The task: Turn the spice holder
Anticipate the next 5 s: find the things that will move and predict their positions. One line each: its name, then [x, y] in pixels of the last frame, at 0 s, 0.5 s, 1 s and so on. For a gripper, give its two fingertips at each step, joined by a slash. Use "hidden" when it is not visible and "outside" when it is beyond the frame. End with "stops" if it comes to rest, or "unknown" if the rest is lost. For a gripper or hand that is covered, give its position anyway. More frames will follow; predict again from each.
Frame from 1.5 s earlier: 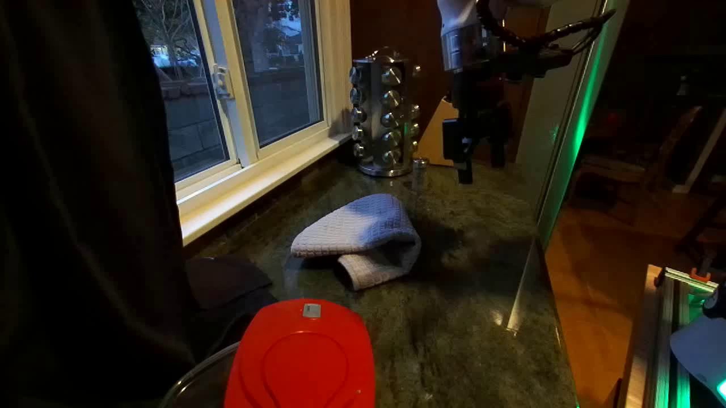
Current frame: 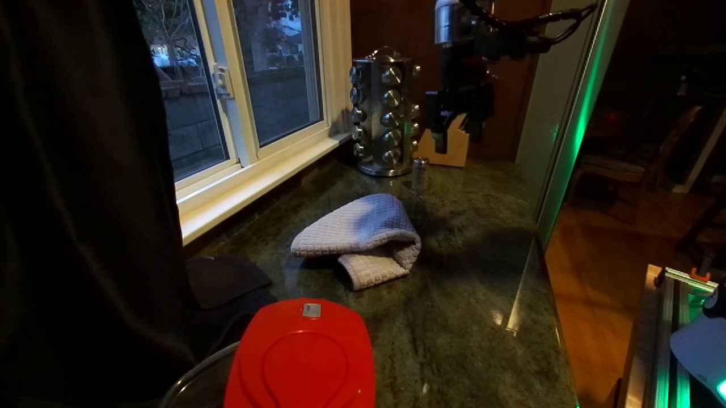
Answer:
black robot gripper: [440, 152]/[475, 141] [409, 99]/[443, 95] [396, 74]/[430, 73] [383, 52]/[418, 53] [387, 41]/[421, 41] [397, 43]/[431, 42] [397, 51]/[433, 50] stops

